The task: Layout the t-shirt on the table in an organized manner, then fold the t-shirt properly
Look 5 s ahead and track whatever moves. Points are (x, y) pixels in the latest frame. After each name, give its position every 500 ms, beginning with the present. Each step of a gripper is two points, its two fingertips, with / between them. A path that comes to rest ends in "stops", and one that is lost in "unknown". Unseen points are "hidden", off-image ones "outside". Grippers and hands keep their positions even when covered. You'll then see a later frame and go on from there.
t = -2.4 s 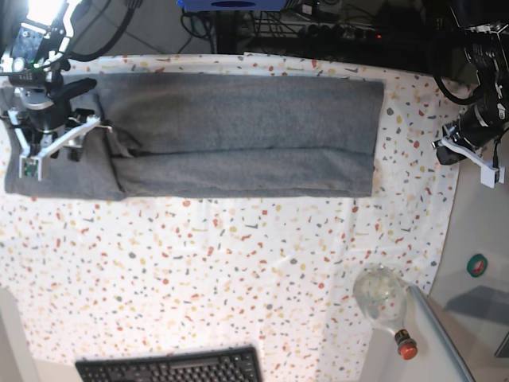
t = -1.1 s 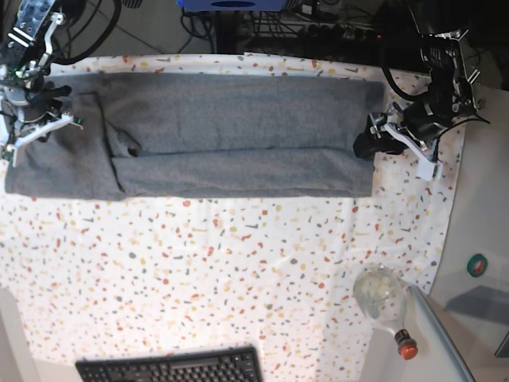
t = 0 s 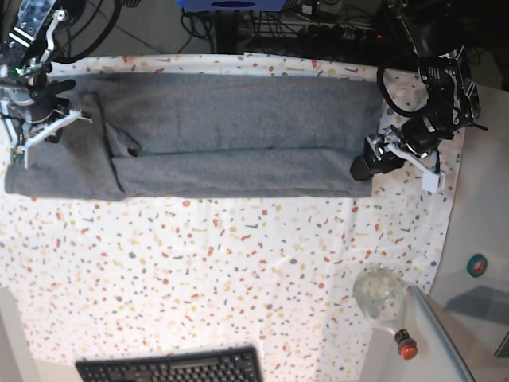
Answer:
gray t-shirt: (192, 135) (209, 141) (225, 146) (235, 149) stops
robot's left gripper: (386, 163)/(356, 173) (354, 156)/(352, 157) (410, 184)/(407, 184) (323, 180)/(321, 180) (315, 184)/(312, 184) (309, 188)/(306, 188) (319, 181)/(298, 185) (289, 167)/(250, 164) (276, 173)/(235, 164) (410, 161)/(410, 161) (406, 165)/(406, 165)
robot's right gripper: (52, 144)/(52, 144) (51, 143)/(50, 143) (47, 144)/(47, 144) (46, 152)/(46, 152) (48, 151)/(48, 151) (50, 147)/(50, 147) (50, 151)/(49, 151) (50, 152)/(49, 152) (49, 151)/(48, 151) (72, 158)/(46, 150) (111, 153)/(91, 146)

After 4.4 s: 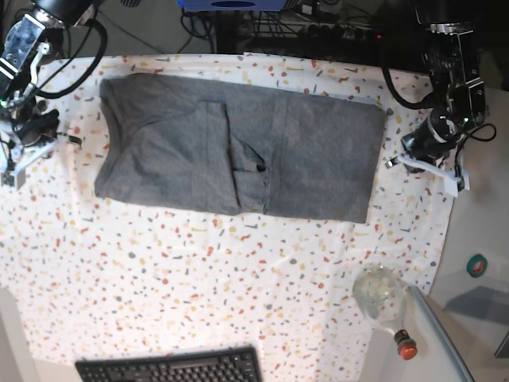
gray t-shirt: (238, 149) (238, 149) (238, 149) (218, 152) (185, 158) (198, 162) (210, 166) (216, 166) stops
robot's left gripper: (402, 170)/(402, 170) (419, 167)/(419, 167) (372, 173)/(372, 173) (362, 173)/(362, 173) (281, 178)/(281, 178) (259, 178)/(259, 178) (263, 178)/(263, 178) (263, 178)/(263, 178) (263, 179)/(263, 179) (317, 178)/(316, 178) (454, 140)/(454, 140)
robot's right gripper: (46, 157)/(43, 156) (103, 160)/(83, 153) (127, 152)/(110, 145) (149, 152)/(133, 146) (81, 165)/(80, 165) (128, 196)/(127, 196) (203, 194)/(201, 194) (224, 188)/(222, 188) (229, 176)/(228, 176) (241, 163)/(229, 164) (249, 170)/(227, 170)

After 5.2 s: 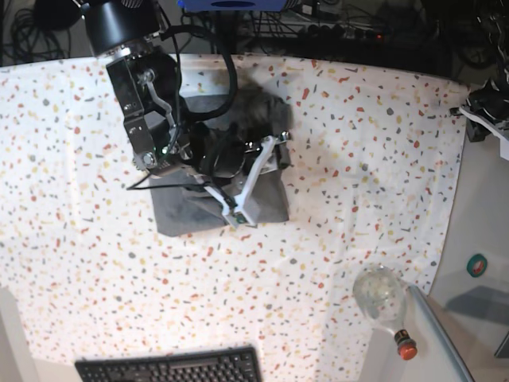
robot's left gripper: (471, 136)/(471, 136) (483, 116)/(483, 116) (484, 123)/(483, 123) (483, 123)/(483, 123) (473, 126)/(473, 126) (473, 126)/(473, 126) (462, 132)/(461, 132) (452, 133)/(452, 133) (411, 150)/(408, 150) (318, 169)/(284, 176) (286, 173)/(250, 177)
robot's right gripper: (283, 168)/(261, 174) (150, 196)/(150, 196) (201, 188)/(201, 188) (240, 211)/(240, 211) (238, 143)/(238, 143) (287, 116)/(286, 116) (237, 128)/(237, 128) (271, 122)/(270, 122) (235, 159)/(235, 159) (164, 170)/(164, 170) (135, 178)/(135, 178)

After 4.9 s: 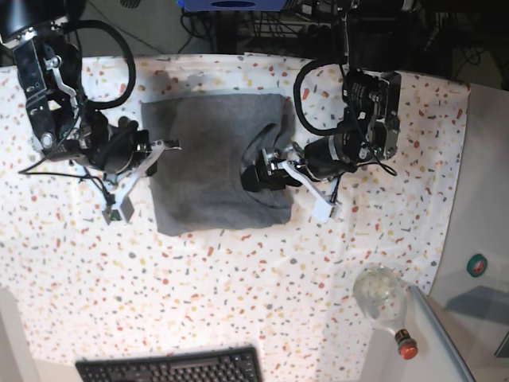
robot's left gripper: (287, 174)/(250, 178) (276, 173)/(272, 172) (234, 205)/(234, 201) (195, 204)/(195, 200) (199, 202)/(199, 197) (202, 202)/(202, 197) (202, 202)/(202, 197) (202, 203)/(202, 198) (209, 205)/(209, 200) (207, 229)/(206, 196) (230, 235)/(230, 235)
robot's right gripper: (151, 175)/(151, 175) (81, 184)/(81, 184) (34, 157)/(34, 157) (59, 130)/(58, 130) (91, 139)/(91, 139) (153, 128)/(152, 128) (161, 130)/(161, 130) (188, 125)/(188, 125) (173, 130)/(173, 130) (170, 130)/(169, 130) (171, 142)/(170, 142)

